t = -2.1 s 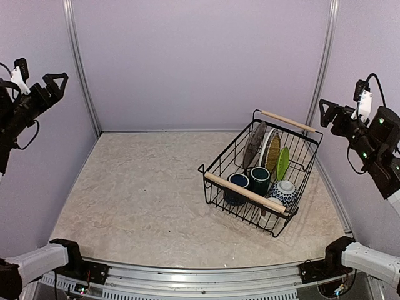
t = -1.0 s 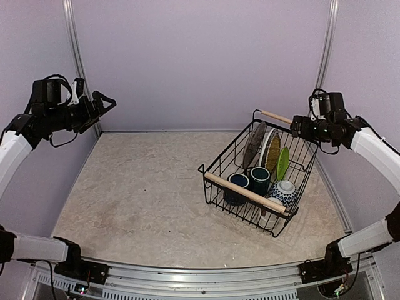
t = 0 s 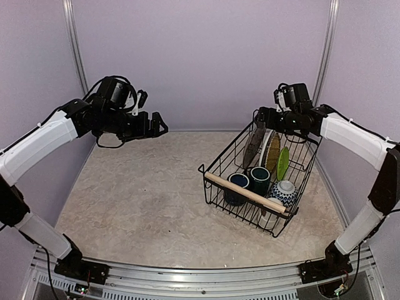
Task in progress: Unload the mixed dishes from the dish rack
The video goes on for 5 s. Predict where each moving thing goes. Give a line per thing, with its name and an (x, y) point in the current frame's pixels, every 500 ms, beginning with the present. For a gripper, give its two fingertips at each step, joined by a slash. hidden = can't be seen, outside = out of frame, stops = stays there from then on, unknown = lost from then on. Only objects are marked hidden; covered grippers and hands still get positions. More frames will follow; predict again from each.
gray reindeer plate: (254, 145) (254, 145) (253, 145) (252, 145) (252, 145) (251, 143) (255, 136) (244, 127) (227, 124) (211, 120) (199, 124)
robot's left gripper: (144, 134)/(167, 130) (147, 137)/(172, 135) (146, 138)/(171, 136) (143, 137)/(168, 135) (141, 135)/(166, 134) (141, 135)/(166, 134) (141, 136)/(166, 134) (141, 136)/(166, 133) (141, 126)/(158, 109) (171, 131)/(179, 105) (180, 132)/(186, 113)
robot's right gripper: (254, 120)/(275, 125) (249, 122)/(263, 128) (248, 127)/(258, 131) (251, 129)/(255, 132) (251, 129)/(252, 129) (250, 128)/(251, 128) (254, 118)/(255, 118) (244, 106)/(245, 106) (238, 117)/(238, 116) (217, 125)/(217, 124) (201, 140)/(201, 139)

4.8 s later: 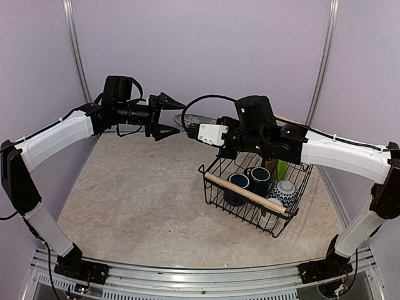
gray reindeer plate: (201, 124) (196, 124) (191, 129) (154, 125) (119, 123) (115, 134) (116, 149) (117, 152) (118, 153) stops
robot's left gripper: (179, 130)/(185, 108) (179, 133)/(183, 122) (177, 138)/(179, 135) (141, 134)/(142, 132) (102, 130)/(103, 127) (107, 146)/(107, 144) (106, 155)/(106, 153) (105, 158)/(108, 149) (101, 164)/(108, 145) (96, 152)/(102, 131) (98, 137)/(105, 116)
robot's right gripper: (204, 137)/(204, 136) (195, 138)/(195, 137) (193, 148)/(196, 130) (212, 129)/(232, 103) (248, 113)/(273, 107) (256, 110)/(281, 110) (258, 111)/(283, 118) (257, 111)/(281, 114) (253, 111)/(276, 114) (253, 110)/(277, 115) (251, 114)/(274, 120)

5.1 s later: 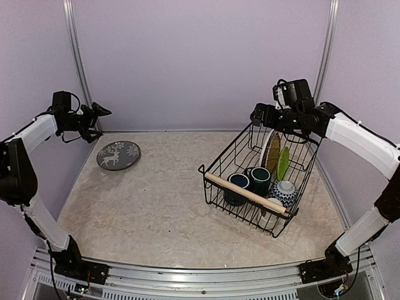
white plate with black stripes: (268, 151) (268, 151) (268, 151) (268, 151) (268, 151) (267, 151) (266, 151) (265, 150) (264, 138) (261, 127) (237, 121)
robot's left gripper: (102, 133)/(110, 113) (122, 119)/(135, 104) (121, 111)/(135, 99) (126, 112)/(141, 101) (127, 112)/(142, 102) (127, 114)/(143, 103) (127, 114)/(143, 104) (128, 116)/(144, 106) (129, 119)/(145, 108) (129, 119)/(144, 108) (134, 121)/(148, 110)
robot's right gripper: (252, 116)/(275, 123) (256, 126)/(271, 133) (263, 130)/(275, 137) (261, 135)/(268, 141) (266, 131)/(272, 136) (266, 137)/(270, 139) (267, 138)/(269, 139) (266, 138)/(268, 138) (266, 119)/(268, 120) (259, 109)/(261, 110) (230, 113)/(231, 112)

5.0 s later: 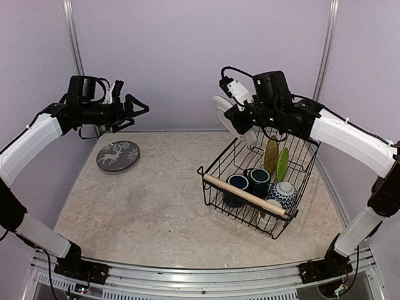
white plate with black stripes: (235, 121) hidden hidden (170, 125) (172, 127) (146, 125) (118, 129) (116, 146) (116, 150) (114, 153) (115, 155)
robot's left gripper: (135, 121)/(148, 109) (141, 116)/(147, 100) (155, 132)/(159, 115) (160, 135)/(163, 126) (158, 139)/(159, 137) (132, 133)/(133, 131) (106, 138)/(107, 136) (106, 153)/(106, 151) (106, 156)/(108, 152) (102, 164)/(110, 146) (99, 162)/(109, 144)
robot's right gripper: (227, 113)/(229, 112) (190, 120)/(191, 118) (176, 130)/(176, 127) (167, 138)/(168, 135) (163, 148)/(166, 130) (173, 139)/(188, 111) (224, 107)/(248, 99) (244, 107)/(268, 106) (242, 113)/(266, 112) stops

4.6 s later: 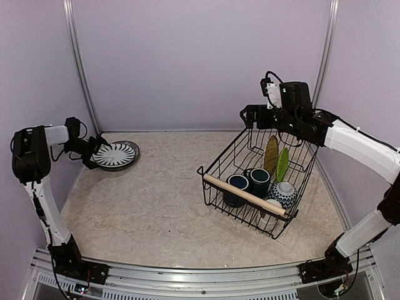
yellow woven plate: (271, 156) (271, 156) (271, 156) (271, 156) (271, 156) (271, 156) (271, 156) (271, 156) (271, 154) (270, 148) (269, 141)
robot's left gripper: (101, 165)/(111, 146) (96, 160)/(108, 142) (96, 163)/(110, 147) (105, 144)/(121, 129) (113, 123)/(131, 111) (114, 116)/(133, 105) (116, 117)/(135, 106) (119, 119)/(138, 108) (121, 121)/(139, 110) stops
robot's right gripper: (241, 113)/(265, 113) (241, 113)/(264, 113) (240, 112)/(263, 112) (243, 117)/(267, 118) (252, 136)/(276, 140) (255, 143)/(271, 149) (263, 150)/(271, 153) (266, 150)/(269, 152) (265, 150)/(267, 150) (267, 142)/(270, 143) (254, 129)/(257, 128)

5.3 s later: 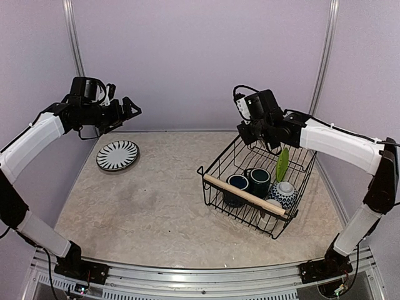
yellow woven plate: hidden (216, 132) (204, 127) (192, 129) (191, 132) (170, 122) (122, 124) (115, 145) (117, 150) stops
robot's left gripper: (122, 123)/(140, 111) (145, 128)/(156, 114) (166, 138)/(170, 119) (176, 141)/(178, 128) (176, 140)/(176, 139) (159, 131)/(159, 130) (113, 131)/(113, 130) (108, 151)/(108, 150) (110, 155)/(111, 153) (107, 159)/(113, 145) (101, 155)/(109, 137)
robot's right gripper: (246, 126)/(248, 125) (231, 138)/(232, 136) (213, 140)/(213, 137) (198, 141)/(198, 138) (196, 147)/(195, 140) (201, 163)/(201, 133) (213, 137)/(230, 113) (241, 111)/(265, 109) (246, 111)/(269, 112) (252, 109)/(275, 111) (250, 111)/(273, 114)

